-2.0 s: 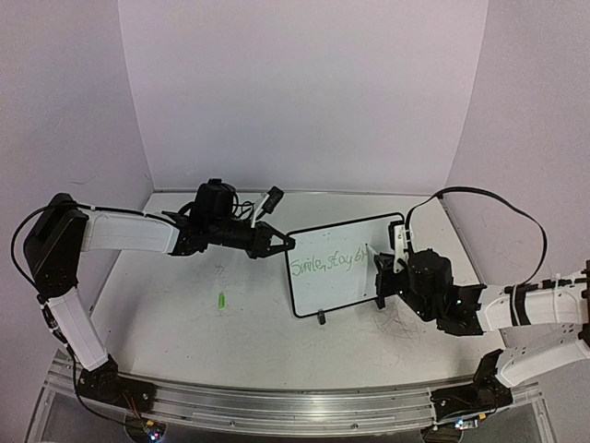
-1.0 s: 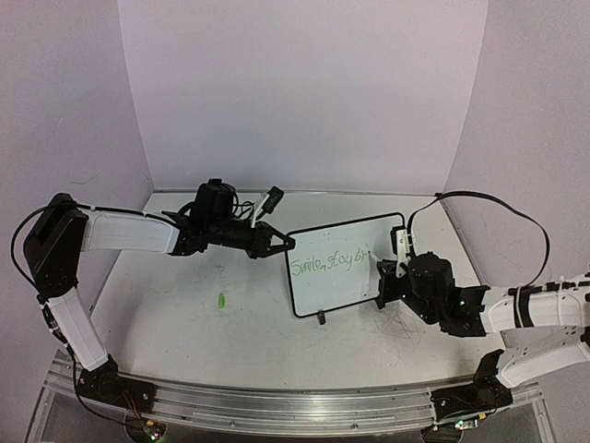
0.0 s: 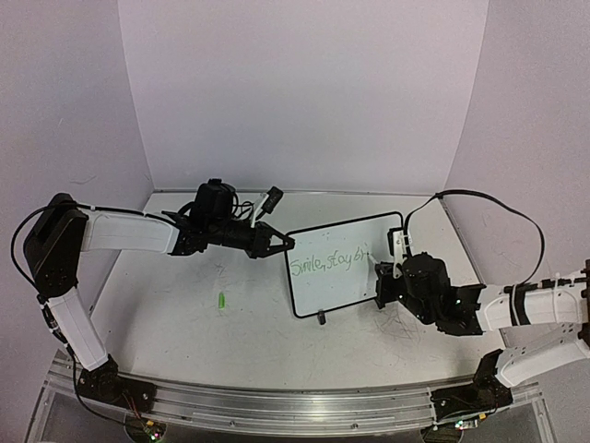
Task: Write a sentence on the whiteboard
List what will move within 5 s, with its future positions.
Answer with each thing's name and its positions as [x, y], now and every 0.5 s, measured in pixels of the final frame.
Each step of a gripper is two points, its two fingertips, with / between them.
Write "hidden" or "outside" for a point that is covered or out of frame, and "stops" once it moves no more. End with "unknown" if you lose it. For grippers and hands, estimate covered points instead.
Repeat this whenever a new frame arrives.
white marker pen: [378, 267] [377, 273] [390, 261] [385, 265] stops
right gripper: [375, 267]/[380, 263] [374, 274]/[379, 270] [387, 261]/[391, 257] [382, 266]/[387, 262] stops

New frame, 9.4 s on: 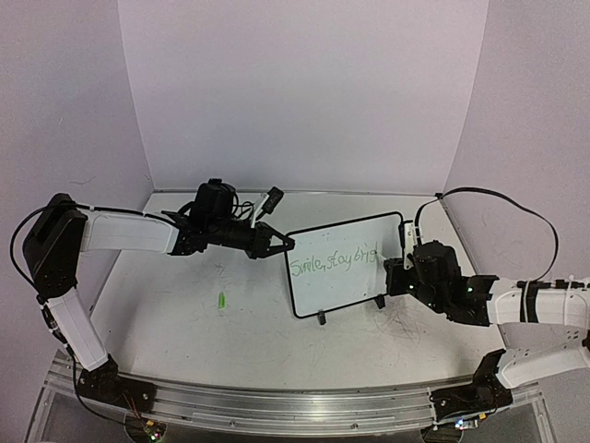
white marker pen: [386, 263] [387, 261] [389, 260] [390, 260] [392, 261] [394, 251] [394, 251] [394, 253] [395, 255] stops
right gripper: [383, 263]/[388, 259] [384, 262]/[389, 259] [386, 261]/[390, 257] [387, 260]/[392, 257] [389, 261]/[394, 257] [392, 252]/[396, 248] [391, 252]/[396, 248] [392, 254]/[396, 250] [392, 256]/[397, 252] stops

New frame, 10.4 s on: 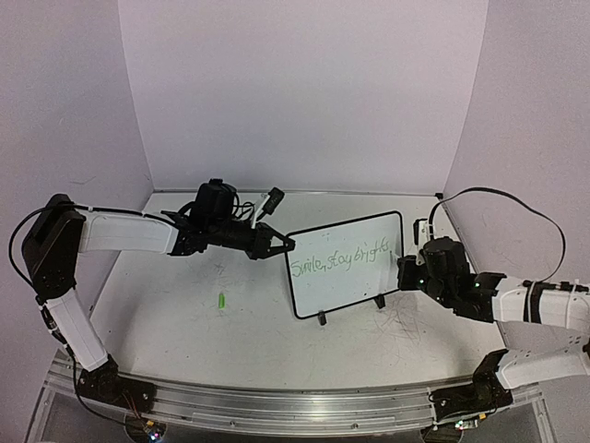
white marker pen: [399, 261] [407, 259] [420, 231] [406, 231] [392, 240] [389, 242] [388, 242] [388, 246] [371, 249] [340, 271] [307, 276]
green marker cap: [221, 300] [221, 300] [221, 300] [221, 300] [221, 300] hidden hidden hidden [241, 226] [256, 259] [264, 290]
left gripper: [295, 246]/[294, 241] [295, 246]/[294, 241] [290, 224]/[290, 218] [241, 227]/[243, 223] [224, 288]/[230, 286] [219, 304]/[227, 303] [219, 304]/[226, 304] [218, 295]/[223, 295] [228, 260]/[229, 257] [254, 265]/[251, 259] [261, 294]/[258, 289]
right gripper: [396, 261]/[401, 258] [405, 260]/[409, 257] [418, 233]/[421, 228] [403, 233]/[406, 228] [388, 242]/[392, 238] [385, 245]/[389, 240] [385, 245]/[388, 240] [384, 249]/[388, 243] [368, 251]/[371, 246] [338, 272]/[340, 267] [305, 278]/[307, 272]

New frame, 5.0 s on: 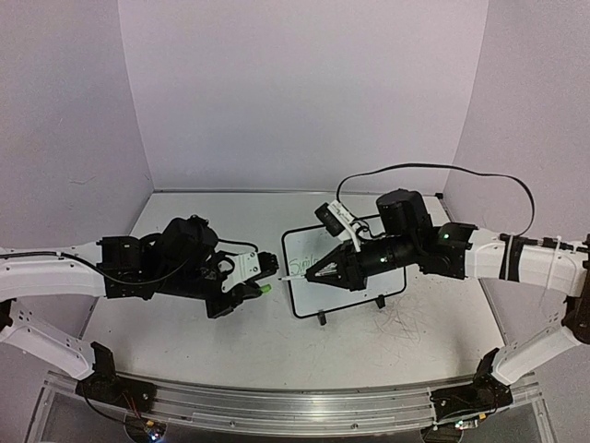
white marker pen: [307, 276] [299, 288] [299, 286] [298, 287] [287, 294] [277, 302] [261, 313] [264, 331] [272, 344] [271, 348] [270, 351]
green marker cap: [264, 290] [265, 295] [265, 296] [264, 297] [259, 303] [254, 309] [239, 321] [243, 336] [251, 346] [249, 349] [247, 351]
left gripper: [261, 294]/[258, 289] [262, 299]/[259, 293] [262, 300]/[260, 294] [262, 301]/[259, 296] [257, 307]/[254, 302] [252, 313]/[249, 308] [237, 325]/[234, 319] [241, 308]/[232, 286] [242, 266]/[224, 237] [223, 212]/[194, 196] [208, 169]/[170, 163]
right gripper: [305, 278]/[307, 272] [297, 291]/[299, 284] [297, 289]/[299, 283] [295, 290]/[297, 283] [283, 298]/[284, 291] [271, 306]/[272, 300] [254, 319]/[254, 313] [258, 336]/[258, 329] [281, 332]/[277, 320] [316, 297]/[303, 272] [344, 269]/[323, 234]

